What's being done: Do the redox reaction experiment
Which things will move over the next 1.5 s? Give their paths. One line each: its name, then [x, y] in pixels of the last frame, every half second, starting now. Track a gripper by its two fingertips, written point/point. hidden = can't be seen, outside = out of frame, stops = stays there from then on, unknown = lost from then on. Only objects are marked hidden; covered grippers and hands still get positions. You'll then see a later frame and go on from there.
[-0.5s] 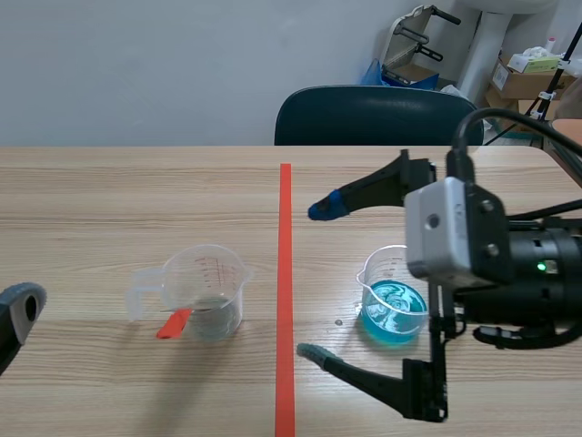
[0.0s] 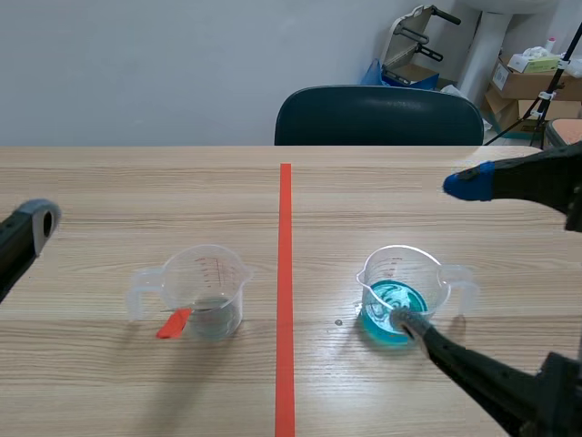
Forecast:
robot's left gripper: outside/[23, 198] [25, 80]/[124, 131] [63, 146]/[148, 196] [61, 141]/[146, 190]
robot's right gripper: [406, 311]/[452, 190] [476, 320]/[549, 191] [518, 321]/outside [515, 332]/outside

